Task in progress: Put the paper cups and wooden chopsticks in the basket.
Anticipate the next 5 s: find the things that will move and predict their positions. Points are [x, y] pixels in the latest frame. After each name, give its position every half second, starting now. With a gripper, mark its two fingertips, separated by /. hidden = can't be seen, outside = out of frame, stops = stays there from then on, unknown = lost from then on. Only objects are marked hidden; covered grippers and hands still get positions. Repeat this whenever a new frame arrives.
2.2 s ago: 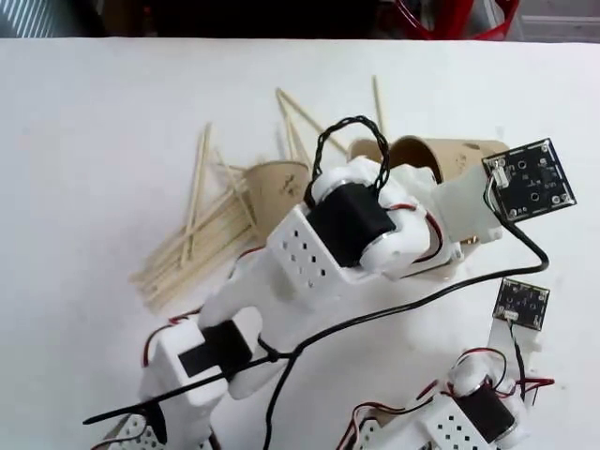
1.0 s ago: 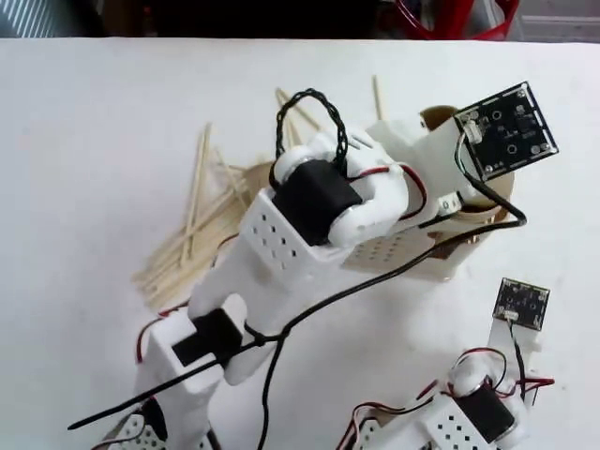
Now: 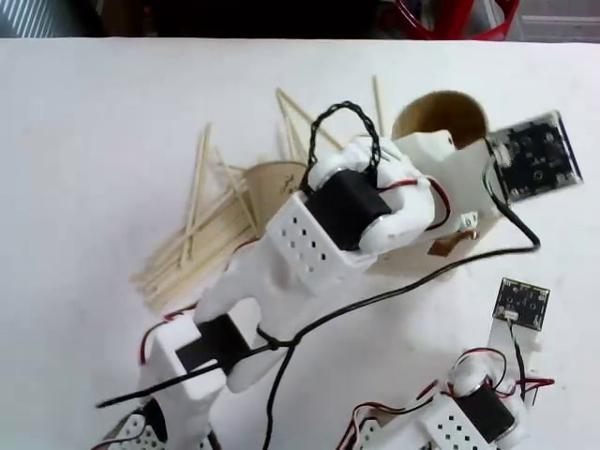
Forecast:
brown paper cup: [448, 150] [458, 166] [462, 171] [465, 169] [471, 175] stops
wooden chopstick: [249, 216] [249, 216] [249, 216] [249, 216] [249, 216] [249, 216] [249, 216] [249, 216] [249, 216] [249, 216] [239, 227]
left gripper: [431, 157]/[441, 178] [435, 179]/[442, 199] [436, 185]/[443, 207] [425, 166]/[436, 198] [306, 135]/[326, 157] [137, 133]/[166, 136] [111, 181]/[139, 187] [101, 188]/[127, 193] stops
right gripper: [511, 345]/[525, 350] [511, 345]/[525, 350] [511, 345]/[525, 350] [511, 345]/[525, 350] [517, 342]/[532, 347] [518, 317]/[537, 321] [409, 228]/[432, 225] [251, 150]/[285, 139] [262, 176]/[302, 174] [264, 178]/[305, 180] [264, 182]/[302, 183]

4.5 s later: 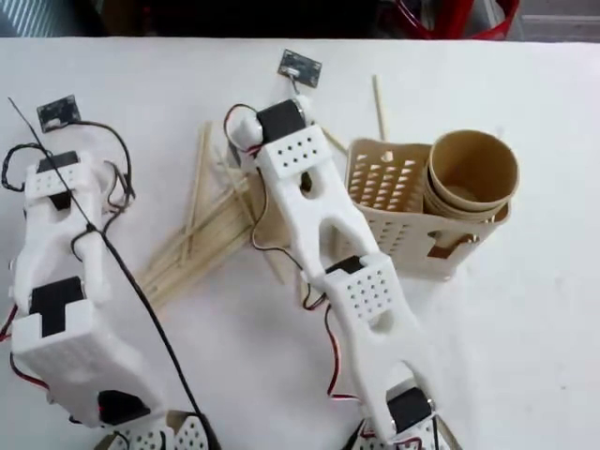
brown paper cup: [279, 202] [273, 207] [267, 211] [267, 218] [272, 220] [276, 223] [284, 215] [321, 157] [447, 98] [547, 129] [524, 149]
wooden chopstick: [249, 216] [239, 227] [229, 238] [209, 242] stops
right gripper: [264, 178]/[305, 180] [264, 182]/[302, 183] [263, 185]/[299, 187] [263, 183]/[305, 178] [269, 202]/[307, 177] [276, 216]/[304, 187] [284, 206]/[304, 185] [310, 159]/[330, 141] [453, 108]/[477, 93] [545, 134]/[567, 118] [515, 156]/[536, 141]

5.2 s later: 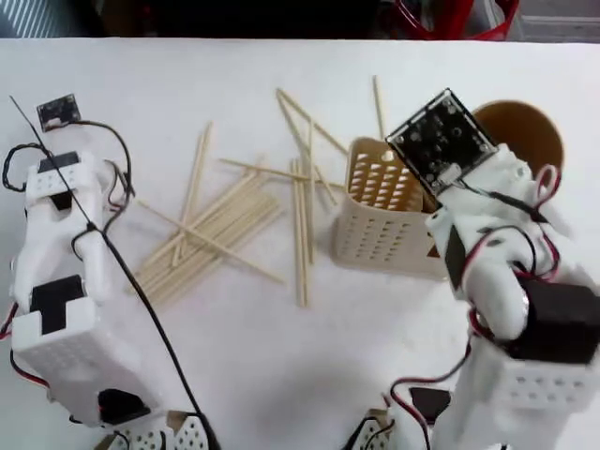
brown paper cup: [510, 156] [492, 161] [478, 167] [475, 179] [471, 187] [468, 179] stops
wooden chopstick: [210, 241] [210, 241] [210, 241] [210, 241] [210, 241] [210, 241] [210, 241] [210, 241] [219, 244] [220, 212] [209, 204]
left gripper: [101, 188]/[127, 193] [101, 188]/[127, 193] [101, 188]/[127, 193] [101, 188]/[127, 193] [101, 188]/[127, 193] [116, 190]/[145, 195] [152, 195]/[188, 200] [174, 231]/[212, 235] [186, 232]/[221, 234] [216, 214]/[227, 217] [204, 186]/[216, 188]
right gripper: [497, 165]/[517, 150] [489, 157]/[520, 135] [483, 152]/[521, 125] [484, 164]/[520, 134] [495, 173]/[530, 154] [498, 181]/[533, 170] [473, 211]/[502, 204] [465, 272]/[486, 270] [469, 286]/[486, 286] [478, 292]/[493, 294] [473, 302]/[488, 304]

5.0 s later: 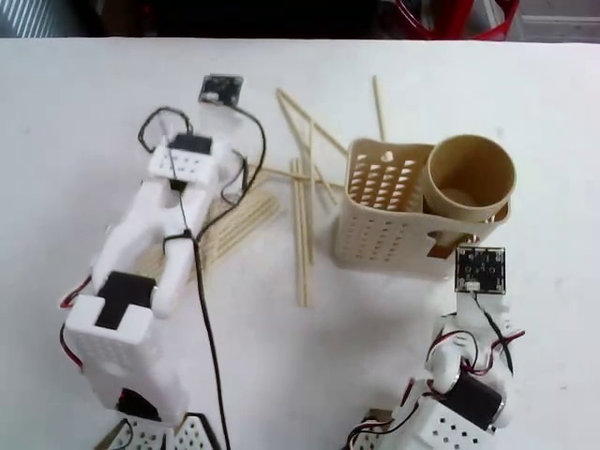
wooden chopstick: [209, 204] [321, 58] [424, 84] [431, 120] [426, 136] [421, 150] [421, 152] [421, 151] [419, 150] [417, 150] [415, 147]
left gripper: [204, 186]/[216, 188] [313, 60]/[326, 66] [431, 52]/[445, 58] [439, 67]/[461, 75] [375, 59]/[402, 69] [338, 59]/[367, 72] [410, 99]/[429, 112] [439, 113]/[450, 123] [437, 111]/[447, 119] [431, 114]/[443, 124] [424, 102]/[437, 112]

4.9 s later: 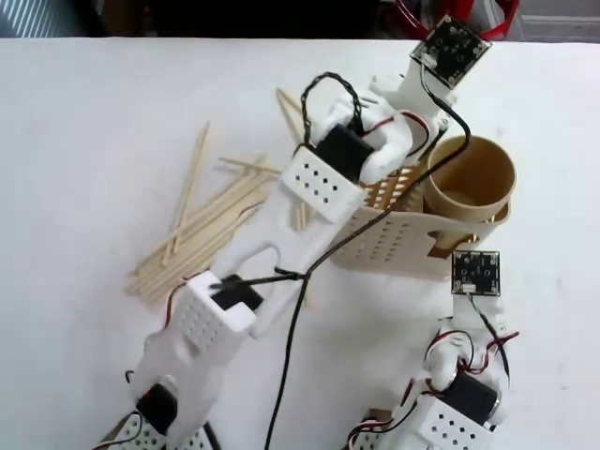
wooden chopstick: [414, 148] [420, 141] [429, 154] [427, 157] [424, 161] [418, 163] [415, 164] [412, 166] [410, 166] [408, 166] [405, 168]
left gripper: [425, 112]/[437, 122] [422, 62]/[438, 71] [433, 71]/[459, 86] [451, 90]/[481, 108] [456, 107]/[477, 121] [448, 112]/[461, 122] [449, 90]/[471, 103] [449, 76]/[476, 91] [444, 93]/[464, 105] [439, 109]/[452, 119] [311, 103]/[325, 109]

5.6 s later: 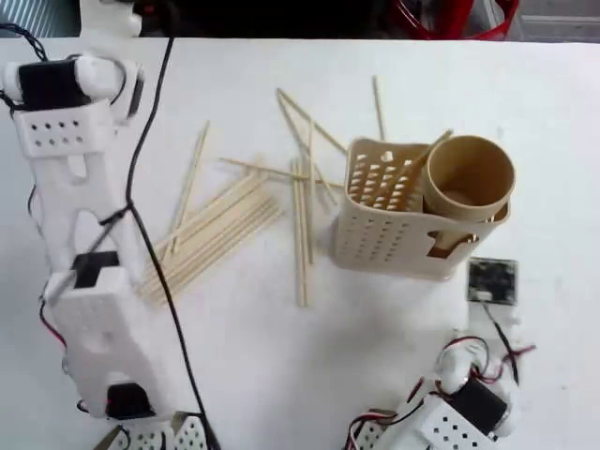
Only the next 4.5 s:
wooden chopstick: [187, 193] [187, 193] [187, 193] [195, 192] [286, 145] [398, 87] [438, 87] [377, 67] [371, 65] [382, 70]
left gripper: [122, 89]/[137, 91] [157, 182]/[172, 193] [180, 178]/[198, 187] [191, 187]/[202, 193] [279, 145]/[289, 151] [386, 90]/[397, 98] [410, 100]/[422, 109] [348, 102]/[360, 110] [349, 91]/[362, 99] [371, 79]/[384, 86]
right gripper: [485, 314]/[500, 317] [528, 352]/[542, 359] stops

